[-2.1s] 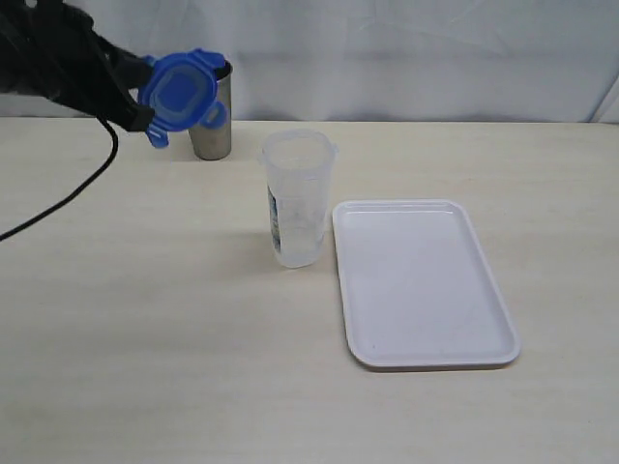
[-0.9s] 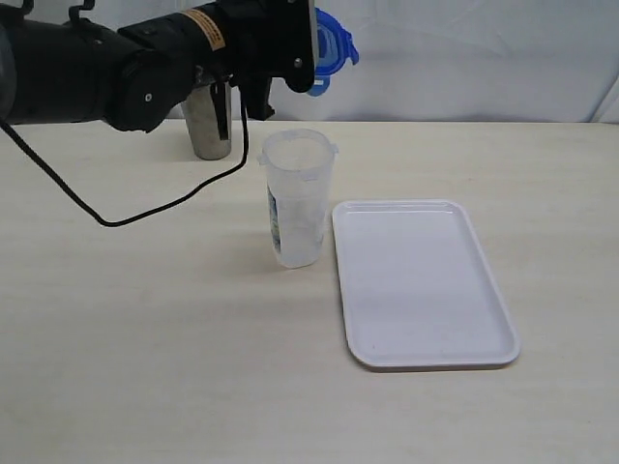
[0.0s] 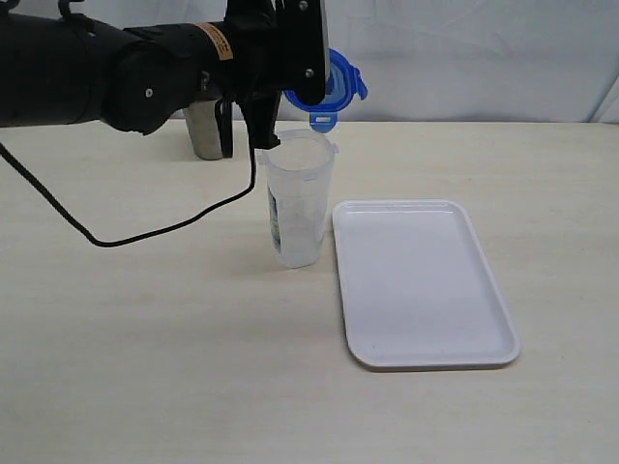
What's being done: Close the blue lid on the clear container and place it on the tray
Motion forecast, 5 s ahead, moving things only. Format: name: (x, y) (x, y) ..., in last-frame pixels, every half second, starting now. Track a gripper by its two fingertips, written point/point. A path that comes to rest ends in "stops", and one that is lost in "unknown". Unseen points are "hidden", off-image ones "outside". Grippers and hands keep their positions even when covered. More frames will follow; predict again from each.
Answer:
blue lid: (322, 82) (321, 42) (293, 75) (311, 90) (314, 75) (316, 72) (317, 78) (318, 89) (301, 74) (302, 70) (308, 83)
robot's left gripper: (312, 43)/(312, 47) (306, 5)/(306, 9) (283, 41)/(283, 45) (300, 53)/(300, 57) (298, 42)/(299, 46) (299, 59)/(300, 63) (302, 48)/(303, 52) (304, 64)/(305, 68) (294, 37)/(295, 41) (287, 39)/(289, 42) (290, 56)/(291, 59)

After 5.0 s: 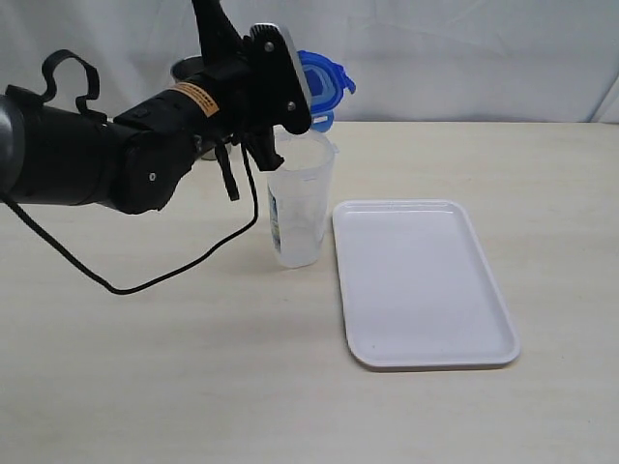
blue lid: (309, 83) (305, 84) (303, 90) (312, 97) (309, 99) (315, 102) (316, 95) (318, 89) (308, 89) (308, 86) (309, 82)
robot's left gripper: (290, 54)/(291, 57) (285, 51)/(286, 54) (282, 57)/(283, 61) (302, 71)/(302, 74) (292, 72)/(293, 76) (308, 78)/(309, 82) (303, 63)/(303, 67) (304, 59)/(304, 63) (295, 50)/(296, 54) (296, 34)/(297, 38) (292, 54)/(293, 58)

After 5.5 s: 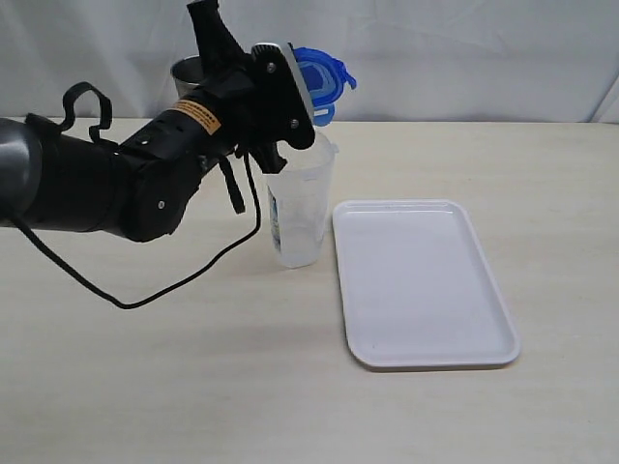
blue lid: (310, 78) (316, 100) (317, 106) (317, 106) (309, 106) (312, 106) (315, 105) (317, 112) (319, 120) (309, 123) (309, 118)
robot's left gripper: (292, 49)/(293, 52) (297, 64)/(298, 68) (301, 79)/(302, 82) (303, 78)/(303, 82) (299, 76)/(299, 80) (305, 72)/(305, 76) (303, 78)/(303, 82) (305, 91)/(305, 95) (310, 103)/(310, 106) (303, 109)/(303, 112) (301, 99)/(301, 103)

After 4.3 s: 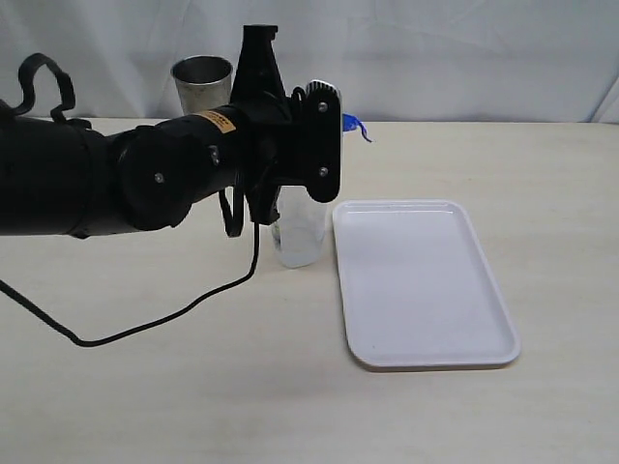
blue lid: (320, 124) (309, 120) (304, 128) (304, 140) (307, 144) (308, 145) (308, 147) (306, 144) (302, 141) (298, 142) (294, 146)
robot's left gripper: (313, 109)/(313, 113) (299, 95)/(299, 98) (290, 124)/(290, 128) (293, 140)/(292, 144) (298, 154)/(297, 157) (299, 156)/(298, 160) (303, 168)/(302, 172) (296, 151)/(296, 155) (291, 139)/(290, 142) (293, 153)/(293, 156) (283, 166)/(283, 169)

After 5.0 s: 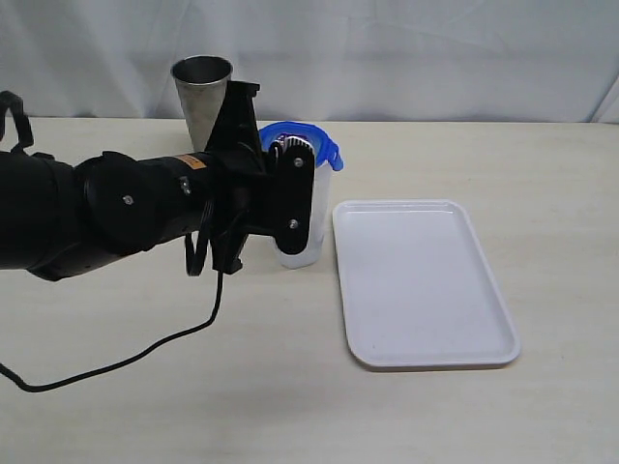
robot's left gripper: (283, 166)/(283, 169) (286, 165)/(286, 168) (289, 165)/(288, 169) (292, 156)/(286, 187) (290, 137)/(286, 191) (275, 133)/(288, 191) (217, 110)/(227, 122) (168, 46)/(168, 46) (197, 101)/(197, 101) (233, 117)/(233, 117) (241, 120)/(241, 120)

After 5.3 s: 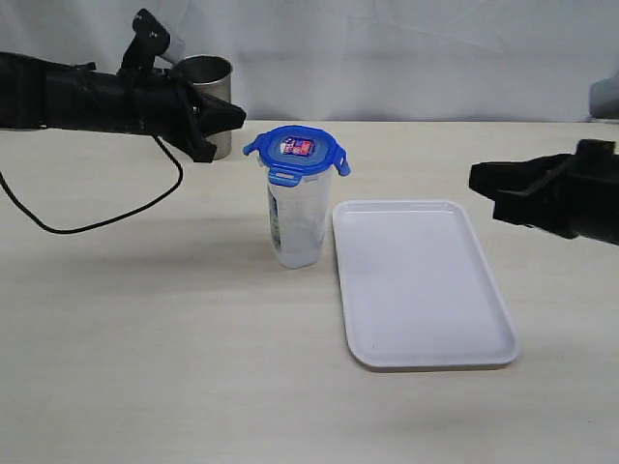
robot's left gripper: (245, 115)/(245, 115) (255, 137)/(255, 137) (258, 150)/(258, 150) (244, 148)/(244, 148) (246, 149)/(246, 149) (247, 142)/(247, 142) (247, 140)/(247, 140) (247, 140)/(247, 140) (251, 132)/(251, 132) (263, 130)/(263, 130) (260, 145)/(260, 145)
robot's right gripper: (471, 175)/(474, 174) (393, 235)/(395, 233) (389, 246)/(391, 244) (395, 217)/(397, 215) (375, 185)/(376, 184) (343, 192)/(344, 191) (348, 190)/(349, 188) (346, 179)/(348, 178) (350, 179)/(351, 178) stops

